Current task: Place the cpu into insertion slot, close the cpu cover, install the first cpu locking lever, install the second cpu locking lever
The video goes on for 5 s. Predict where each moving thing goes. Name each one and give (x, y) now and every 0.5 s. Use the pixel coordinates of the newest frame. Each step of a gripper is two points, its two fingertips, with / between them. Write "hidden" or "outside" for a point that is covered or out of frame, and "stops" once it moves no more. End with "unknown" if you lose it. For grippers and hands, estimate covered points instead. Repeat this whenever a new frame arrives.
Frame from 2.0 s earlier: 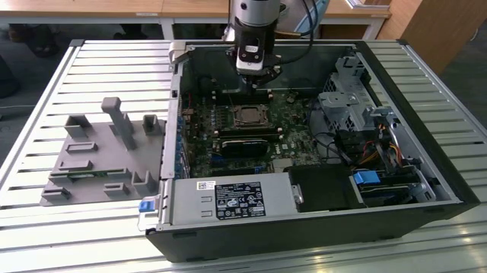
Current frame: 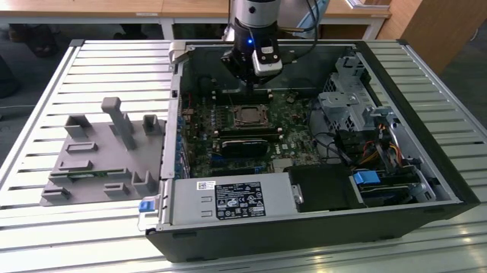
gripper: (250, 95)/(250, 95) (250, 95)/(250, 95) (250, 95)/(249, 95) (248, 95)/(248, 95) (244, 95)/(244, 95) (239, 95)/(239, 95) (235, 96)/(234, 95) (234, 96)/(233, 96) (228, 96)/(227, 96) (224, 96)/(224, 96) (223, 95)/(223, 95)

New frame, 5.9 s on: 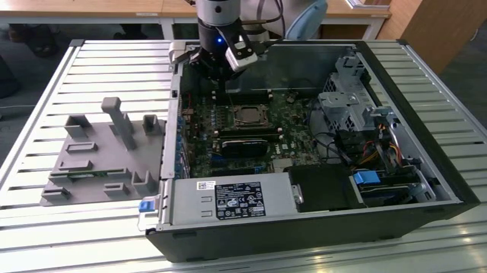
metal CPU locking lever: (231, 100) (231, 100) (232, 100) (234, 99) (236, 99) (238, 99) (240, 99) stops
gripper: (222, 92)/(222, 92) (223, 91)/(222, 91) (225, 91)/(225, 91) (231, 91)/(231, 91) (240, 91)/(239, 91) (243, 91)/(242, 91) (243, 92)/(243, 92) (244, 93)/(244, 93) (245, 94)/(245, 94) stops

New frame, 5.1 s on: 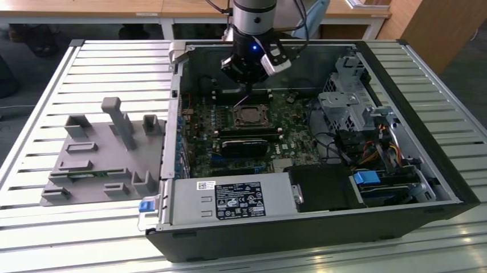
gripper: (248, 94)/(248, 94) (250, 95)/(250, 95) (252, 97)/(252, 97) (254, 99)/(254, 99) (254, 101)/(254, 101) stops

